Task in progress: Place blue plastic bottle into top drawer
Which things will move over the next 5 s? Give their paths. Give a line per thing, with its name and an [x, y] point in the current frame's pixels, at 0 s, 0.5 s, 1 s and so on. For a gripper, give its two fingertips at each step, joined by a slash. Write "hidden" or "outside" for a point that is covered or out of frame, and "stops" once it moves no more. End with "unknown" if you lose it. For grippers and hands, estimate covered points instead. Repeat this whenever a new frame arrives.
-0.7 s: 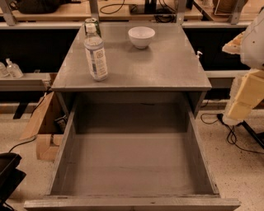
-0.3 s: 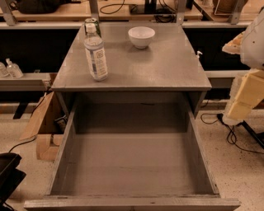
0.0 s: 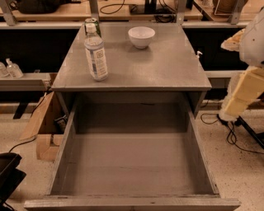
clear plastic bottle with blue and white label: [96, 54] [96, 54] [96, 54] [96, 54] [96, 54] [96, 54] [96, 54] [96, 54] [96, 54] [91, 55] [90, 51]
robot gripper: [224, 118]/[222, 46] [200, 89]/[204, 29] [178, 67]/[190, 15] [161, 53]/[182, 6] [155, 51]/[177, 6] [137, 53]/[156, 15] [120, 58]/[138, 26] [104, 62]/[118, 34] [85, 62]/[95, 38] [76, 55]/[84, 38] [75, 51]/[82, 35]

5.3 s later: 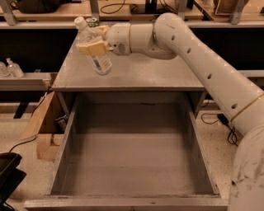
clear plastic bottle with blue and white label: [94, 48] [96, 47] [100, 54] [100, 74] [102, 107] [106, 123] [110, 128] [112, 130] [111, 130] [110, 132] [110, 135]
robot gripper: [78, 47]/[86, 30] [79, 46]/[88, 29] [83, 53]/[92, 35] [83, 73]/[93, 56] [86, 107]/[94, 89] [92, 123]/[99, 106] [98, 129]/[104, 112] [100, 131]/[107, 115] [99, 131]/[106, 115] [99, 139]/[110, 110] [98, 148]/[115, 105]

